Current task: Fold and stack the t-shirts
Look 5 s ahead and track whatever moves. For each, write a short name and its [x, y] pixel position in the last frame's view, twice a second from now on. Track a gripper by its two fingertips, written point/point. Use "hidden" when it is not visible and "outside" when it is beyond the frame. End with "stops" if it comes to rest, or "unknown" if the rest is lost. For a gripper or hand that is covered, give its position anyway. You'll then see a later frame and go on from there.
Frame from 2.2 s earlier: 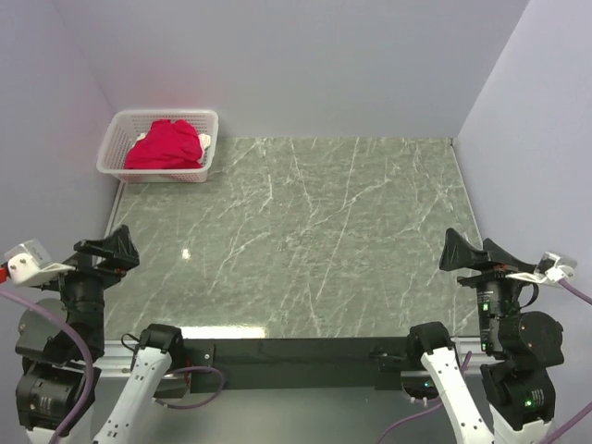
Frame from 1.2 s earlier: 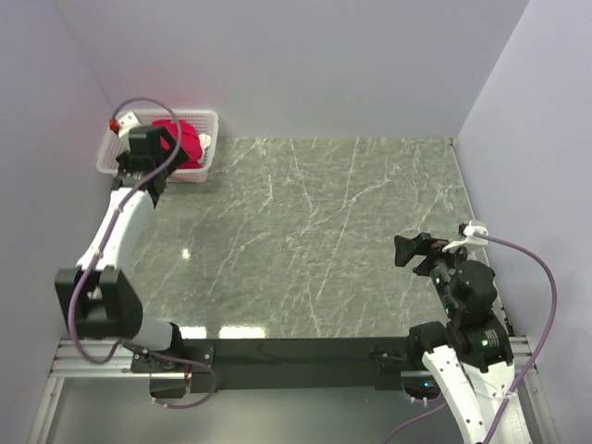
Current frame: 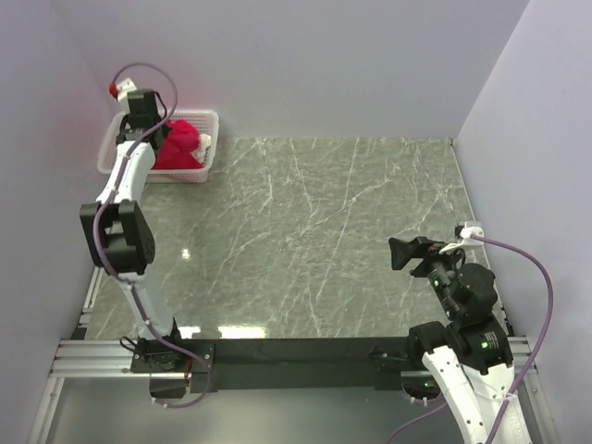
red t-shirt: [168, 146] [222, 123] [295, 199] [305, 233] [305, 237] [305, 237] [305, 237] [306, 236] [307, 230] [294, 220] [301, 209]
robot's left gripper: [159, 130]/[159, 130] [231, 59]/[231, 59] [293, 104]/[293, 104] [319, 183]/[332, 182] [278, 211]/[300, 211] [269, 271]/[283, 270] [270, 277]/[285, 277] [277, 282]/[282, 282] [271, 232]/[271, 232] [235, 197]/[235, 197] [218, 154]/[218, 154]
robot's right gripper: [391, 237]/[421, 238] [393, 235]/[422, 236] [392, 230]/[421, 231] [374, 233]/[400, 235] [359, 245]/[379, 247] [350, 264]/[367, 265] [349, 267]/[366, 267] [348, 272]/[366, 272] [350, 284]/[368, 284] [358, 284]/[359, 284] [410, 174]/[410, 174]

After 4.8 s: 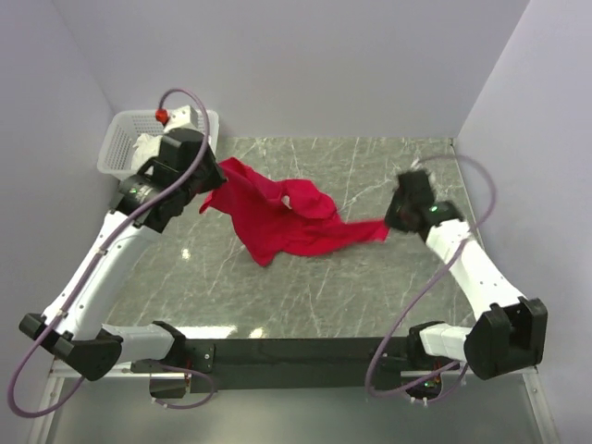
red t-shirt: [283, 215] [336, 198] [331, 213] [326, 228] [323, 234] [319, 228] [314, 226] [308, 225] [306, 225] [296, 215] [312, 182]
robot's left gripper: [222, 170]/[222, 170] [204, 158]/[204, 158] [215, 222]/[215, 222] [211, 215]/[211, 215] [210, 224]/[210, 224] [208, 230]/[208, 230] [216, 223]/[216, 223] [202, 222]/[202, 222] [202, 223]/[202, 223] [191, 207]/[191, 207] [162, 141]/[162, 141]
robot's right gripper: [388, 223]/[388, 223] [434, 131]/[434, 131] [388, 218]/[400, 223] [372, 269]/[386, 277] [378, 264]/[378, 264] [386, 191]/[386, 191] [362, 200]/[374, 203] [372, 240]/[382, 246] [369, 231]/[378, 236] [386, 218]/[386, 218] [432, 169]/[432, 169]

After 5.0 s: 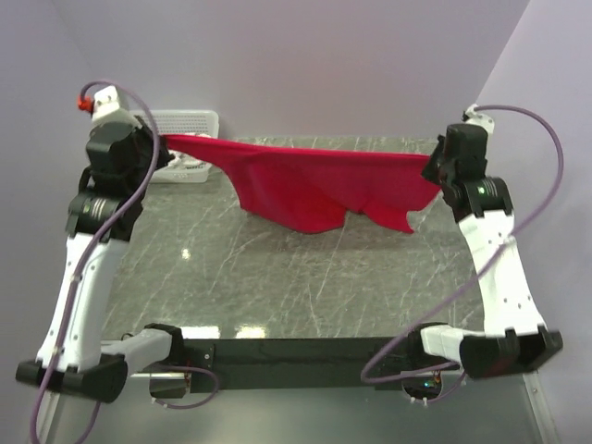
red t-shirt: [313, 181] [309, 224] [306, 240] [309, 247] [310, 248] [309, 242] [308, 236] [308, 236] [308, 236] [304, 229] [295, 211]
robot's left gripper: [162, 138]/[162, 138] [177, 237]/[177, 237] [175, 243]/[175, 243] [173, 242]/[173, 242] [174, 237]/[174, 237] [190, 233]/[190, 233] [196, 224]/[196, 224] [196, 226]/[196, 226] [196, 226]/[196, 226] [195, 226]/[195, 226] [190, 218]/[190, 218]
robot's right gripper: [432, 165]/[432, 165] [386, 270]/[386, 270] [371, 286]/[384, 290] [359, 297]/[374, 300] [368, 273]/[380, 277] [370, 245]/[381, 249] [384, 236]/[397, 242] [394, 277]/[404, 285] [394, 281]/[405, 289] [395, 284]/[403, 290] [400, 260]/[400, 260]

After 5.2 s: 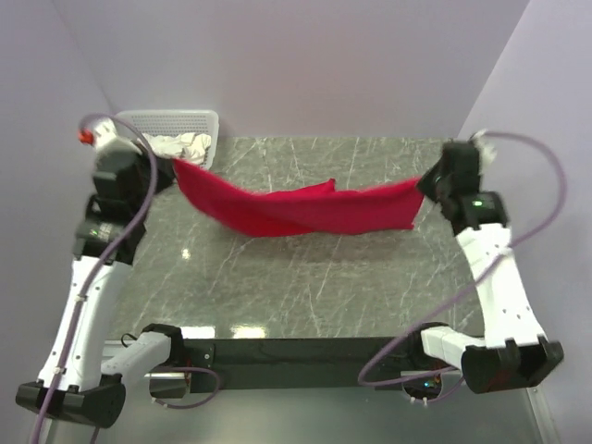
red t-shirt: [292, 205] [292, 164] [278, 263] [288, 274] [296, 258] [300, 250] [299, 250] [299, 252] [299, 257] stops
robot's left gripper: [170, 159]/[170, 159] [55, 107]/[55, 107] [0, 135]/[0, 135] [202, 160]/[202, 160] [217, 152]/[217, 152] [214, 150]/[214, 150] [213, 156]/[213, 156] [211, 168]/[211, 168] [216, 186]/[216, 186] [217, 212]/[217, 212] [221, 235]/[221, 235]
robot's right gripper: [424, 183]/[424, 183] [545, 144]/[545, 144] [545, 177]/[545, 177] [426, 194]/[426, 194] [410, 192]/[410, 192] [403, 180]/[403, 180] [409, 180]/[409, 180] [411, 186]/[411, 186] [418, 191]/[418, 191] [416, 199]/[416, 199] [415, 202]/[415, 202]

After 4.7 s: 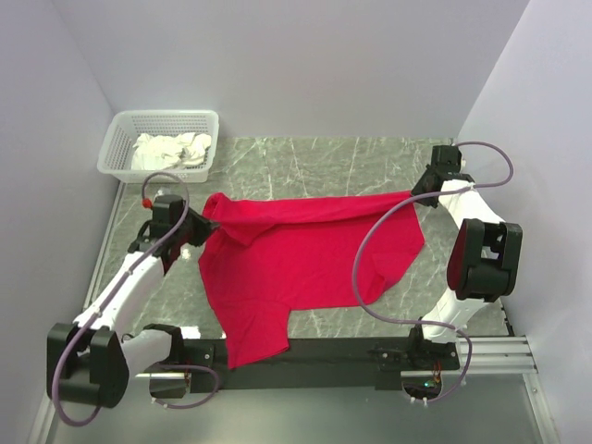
robot's left gripper: [218, 224]/[218, 224] [223, 240]/[223, 240] [226, 237]/[226, 237] [216, 259]/[225, 242] [202, 219]/[214, 209] [211, 212]/[212, 212] [199, 208]/[217, 199] [182, 229]/[208, 219] [177, 236]/[202, 226] [176, 235]/[201, 225] [173, 233]/[198, 223]
robot's right gripper: [416, 199]/[416, 199] [414, 204]/[414, 204] [413, 205]/[413, 205] [409, 216]/[416, 220] [406, 200]/[418, 208] [397, 206]/[405, 211] [396, 202]/[405, 208] [376, 246]/[388, 248] [374, 256]/[383, 257] [394, 258]/[394, 258] [424, 282]/[424, 282]

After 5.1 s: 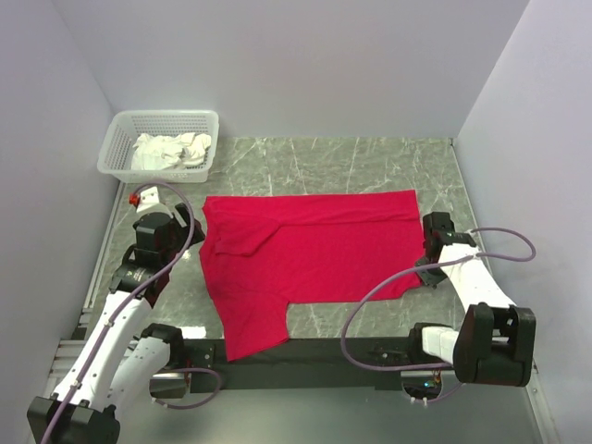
robot's left gripper: [172, 233]/[197, 223] [191, 231]/[215, 226] [246, 234]/[258, 236] [250, 242]/[259, 247] [253, 236]/[253, 236] [243, 215]/[244, 216] [231, 205]/[244, 210] [228, 209]/[245, 204] [239, 220]/[248, 215] [241, 225]/[248, 221] [245, 222]/[245, 222]
robot's right gripper: [424, 282]/[425, 284] [418, 257]/[429, 273] [338, 235]/[352, 241] [310, 226]/[323, 231] [308, 227]/[321, 231] [308, 237]/[320, 239] [307, 241]/[318, 242] [308, 239]/[319, 240] [311, 242]/[323, 243] [315, 243]/[328, 244] [330, 234]/[346, 234]

